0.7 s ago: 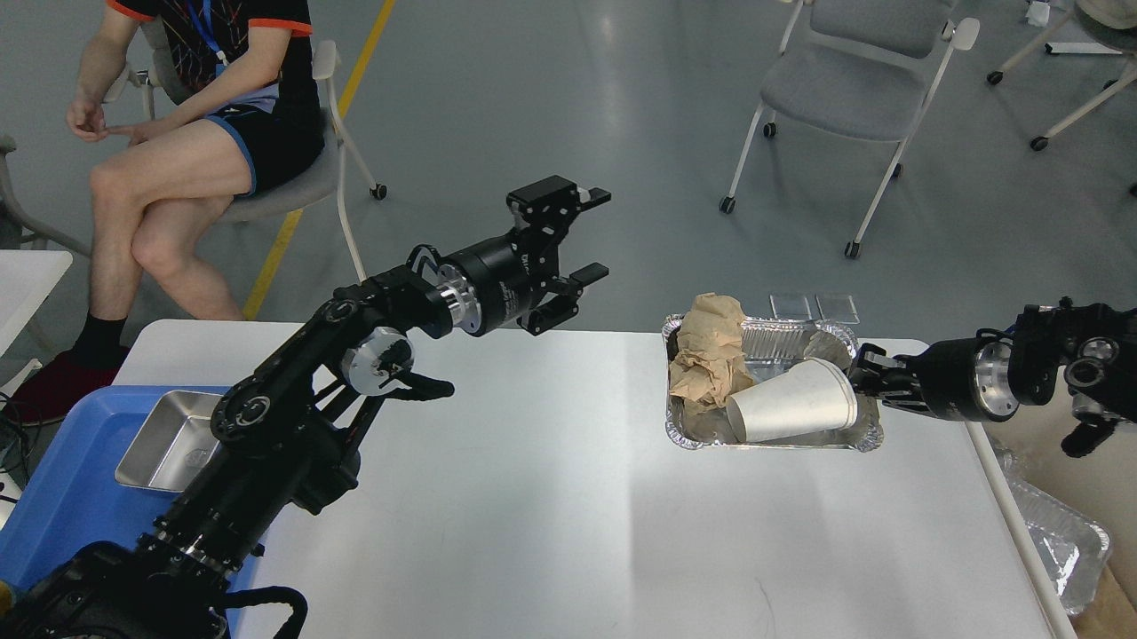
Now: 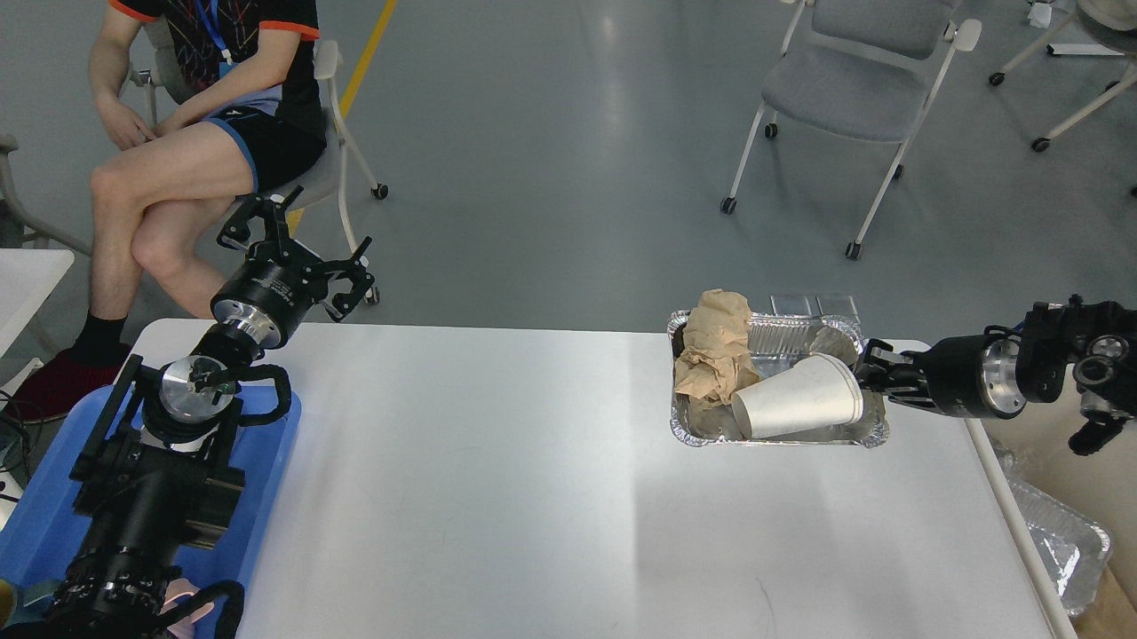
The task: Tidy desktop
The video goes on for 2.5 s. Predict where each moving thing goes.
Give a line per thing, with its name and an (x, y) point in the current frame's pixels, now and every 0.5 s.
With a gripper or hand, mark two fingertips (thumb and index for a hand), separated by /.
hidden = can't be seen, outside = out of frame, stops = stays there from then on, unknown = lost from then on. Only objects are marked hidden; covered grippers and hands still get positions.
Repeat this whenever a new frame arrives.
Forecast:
aluminium foil tray: (778, 380) (961, 361) (1127, 406) (1078, 513) (1052, 528) (1052, 529)
white paper cup: (799, 399) (984, 385) (1133, 436) (1076, 541) (1061, 569) (1062, 572)
crumpled brown paper: (714, 348) (909, 313) (1109, 386) (1046, 475) (1030, 519) (1034, 524)
hand on the right: (144, 128)/(139, 144) (146, 130)/(140, 144) (132, 117)/(128, 137) (131, 116)/(125, 136) (128, 119)/(122, 137) (130, 114)/(117, 131)
robot's left gripper: (306, 193)/(367, 238) (291, 244)/(350, 286) (289, 276)/(347, 318) (286, 287)/(344, 328) (285, 291)/(343, 333) unknown
robot's right gripper: (834, 373)/(834, 373) (1035, 381)/(1035, 381) outside outside outside/(1096, 389) unknown

